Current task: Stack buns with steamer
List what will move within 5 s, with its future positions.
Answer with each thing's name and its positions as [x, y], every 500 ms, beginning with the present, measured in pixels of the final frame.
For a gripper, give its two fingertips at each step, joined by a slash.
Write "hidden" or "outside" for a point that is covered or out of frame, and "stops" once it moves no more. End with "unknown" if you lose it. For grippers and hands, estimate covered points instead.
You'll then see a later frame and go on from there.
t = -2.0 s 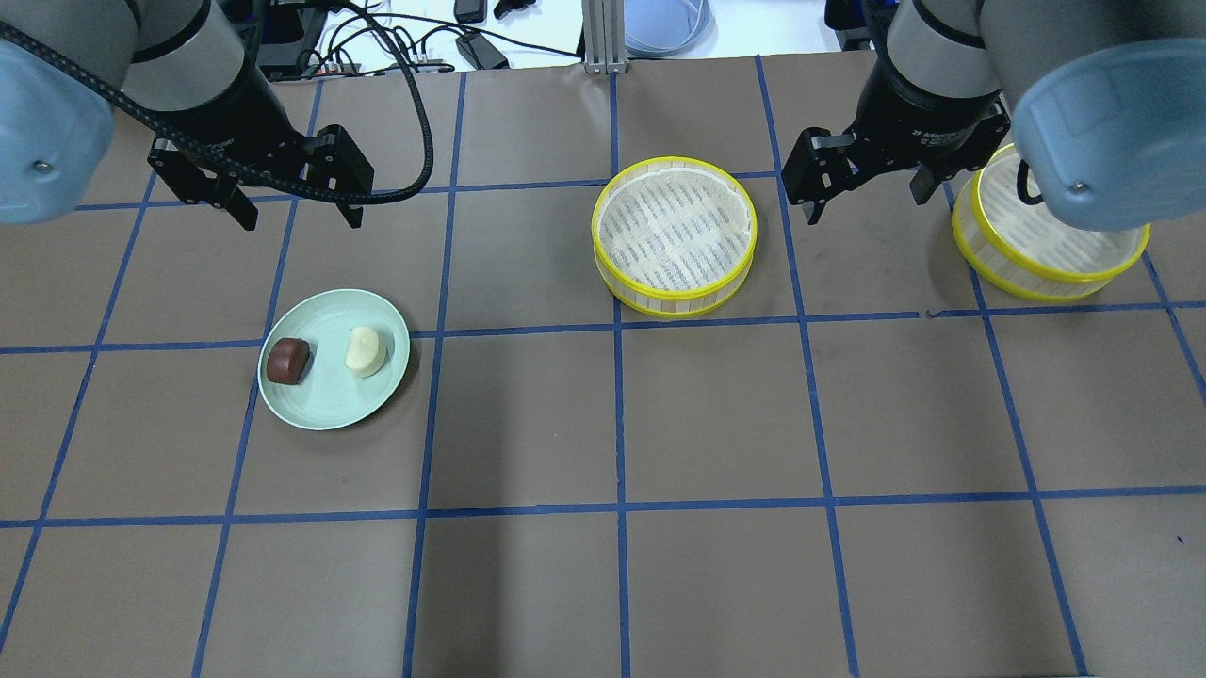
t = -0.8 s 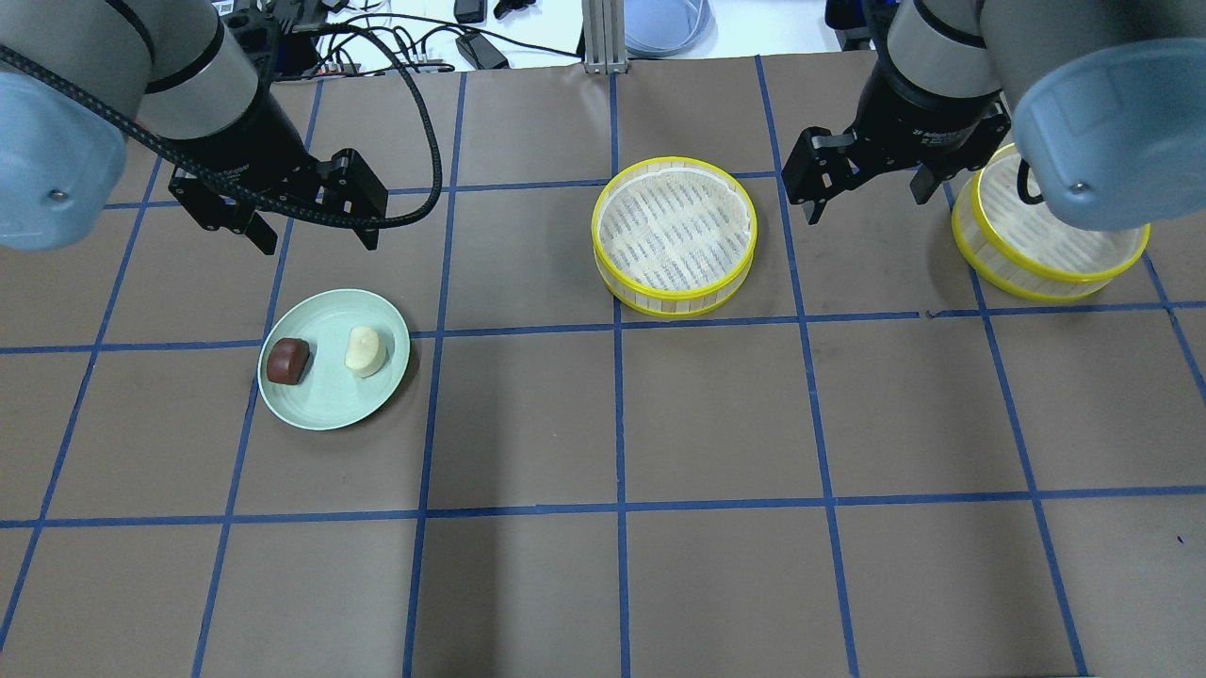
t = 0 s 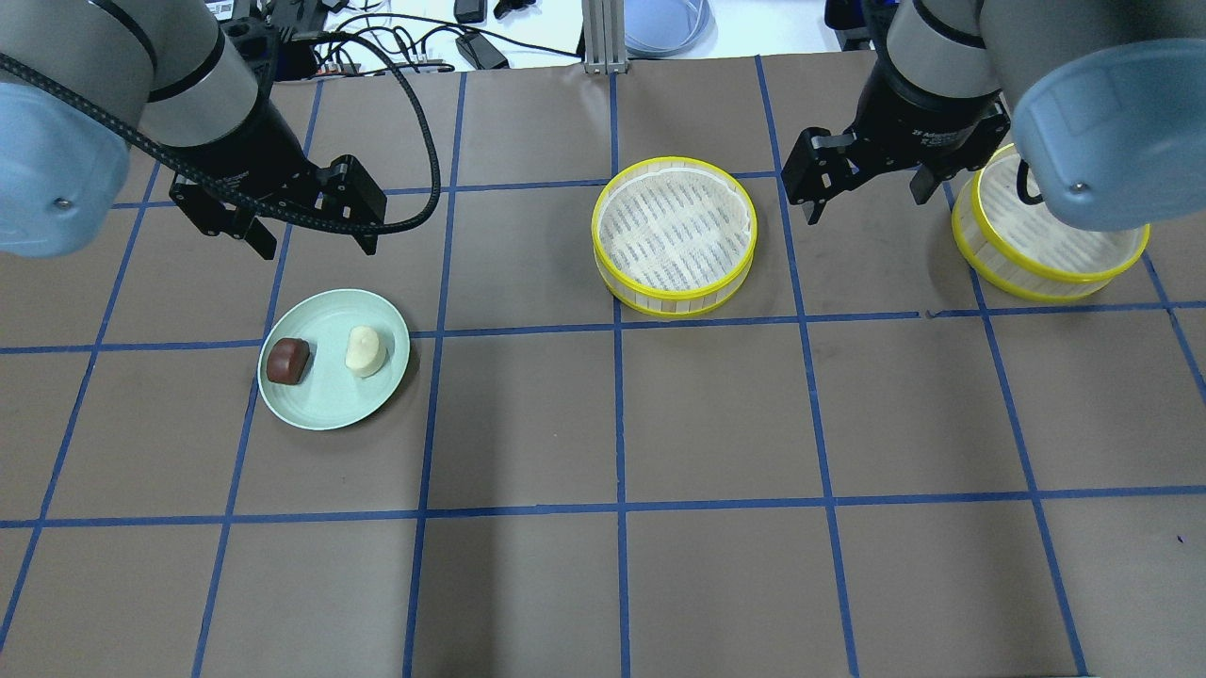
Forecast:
white bun: [366, 350] [366, 350] [366, 350] [366, 350] [365, 350] [356, 348] [367, 280] [448, 199] [566, 180] [610, 207] [613, 229]
yellow-rimmed steamer basket: [1050, 220] [1050, 220] [1050, 220] [1050, 220] [1050, 220] [1050, 220] [1050, 220] [1050, 220] [1051, 222] [1058, 230] [1077, 219]
robot's left gripper: [279, 254]/[371, 249] [256, 268]/[340, 263] [276, 280]/[348, 279] [310, 314]/[372, 314] [330, 343]/[387, 343] [348, 345]/[371, 345] [344, 281]/[352, 280] [439, 196]/[445, 193] [564, 167]/[569, 164] [619, 204]/[623, 201] [623, 227]/[633, 219]
robot's right gripper: [812, 214]/[910, 197] [814, 214]/[912, 196] [830, 208]/[927, 190] [910, 176]/[999, 160] [1022, 149]/[1105, 138] [1091, 156]/[1166, 150] [1116, 199]/[1181, 193] [1110, 211]/[1166, 204] [1117, 215]/[1149, 211] [1128, 215]/[1134, 214] [1151, 198]/[1157, 197]

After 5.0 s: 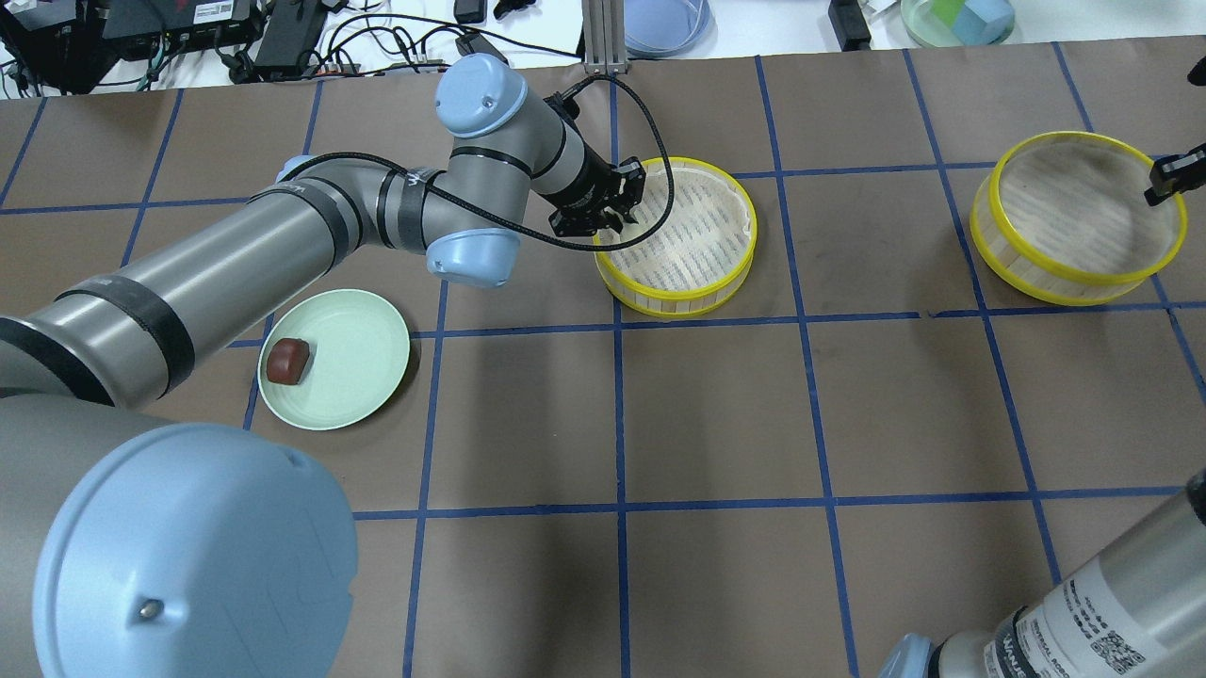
brown bun: [286, 360] [286, 360] [286, 360] [286, 360] [286, 360] [286, 360] [286, 360] [286, 360] [289, 359] [289, 340] [280, 288]
yellow-rimmed steamer basket: [1078, 218] [1044, 192] [993, 169] [867, 160] [729, 159] [682, 195] [679, 202] stops
robot's left gripper: [622, 227]/[634, 219] [598, 242]/[646, 209] [583, 240]/[639, 204] [491, 210]/[553, 182] [316, 201]/[388, 196] [224, 270]/[290, 274] [249, 329]/[310, 333] [267, 358]/[325, 361] [273, 361]/[323, 363] [282, 344]/[295, 344] [257, 297]/[267, 297]
robot's right gripper: [1152, 197]/[1158, 196] [1125, 175]/[1132, 174] [1080, 155]/[1087, 154] [968, 140]/[975, 140] [811, 158]/[818, 158] [763, 193]/[770, 193] [760, 203]/[766, 203] [759, 206]/[766, 206] [758, 209]/[765, 209] [753, 211]/[769, 211] [736, 200]/[791, 204]

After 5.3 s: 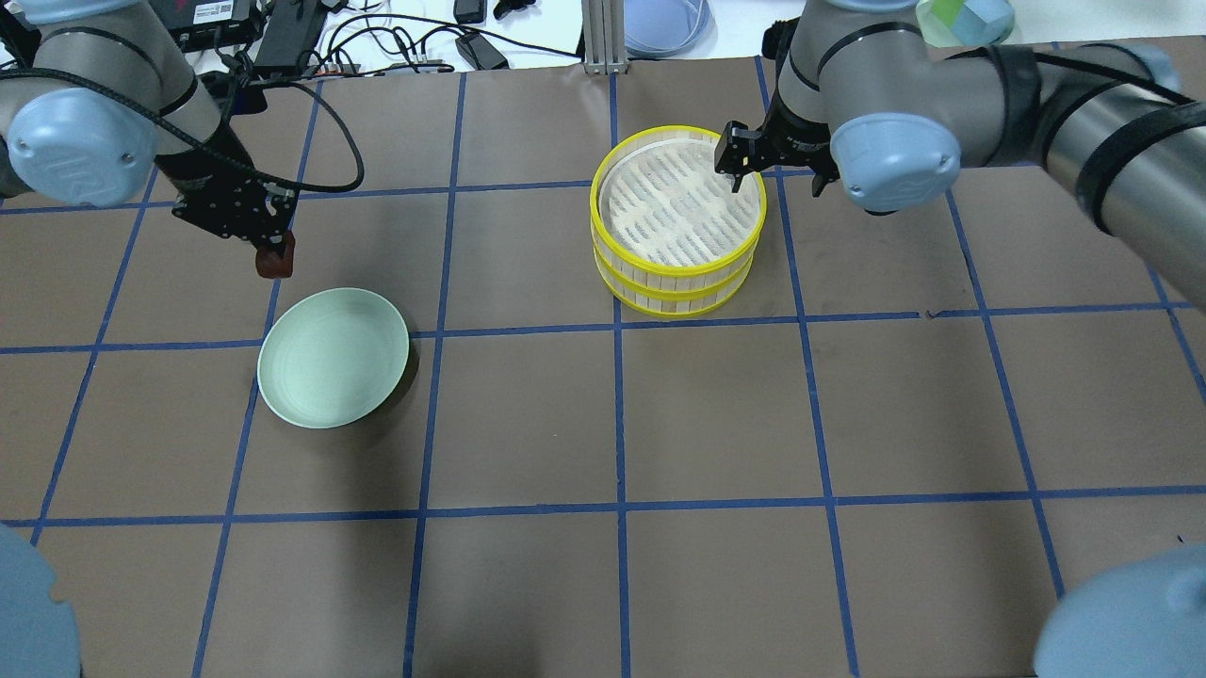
brown bun: [275, 256] [395, 194] [524, 140] [564, 152] [605, 164] [645, 177] [642, 184] stops
robot's left gripper: [274, 255]/[281, 255] [398, 177]/[406, 175] [520, 137]/[526, 133] [588, 142]/[594, 137] [618, 182]/[629, 174] [603, 202]/[650, 166] [583, 203]/[642, 161] [462, 184]/[531, 155] [304, 183]/[390, 169] [239, 202]/[337, 191] [242, 222]/[340, 211]
robot's right gripper: [738, 186]/[812, 192] [784, 208]/[880, 213] [821, 215]/[933, 218] [827, 207]/[939, 207] [826, 206]/[938, 206] [826, 208]/[937, 207] [825, 208]/[937, 208] [826, 207]/[937, 207] [816, 188]/[925, 188] [811, 167]/[918, 166] [807, 164]/[911, 162]

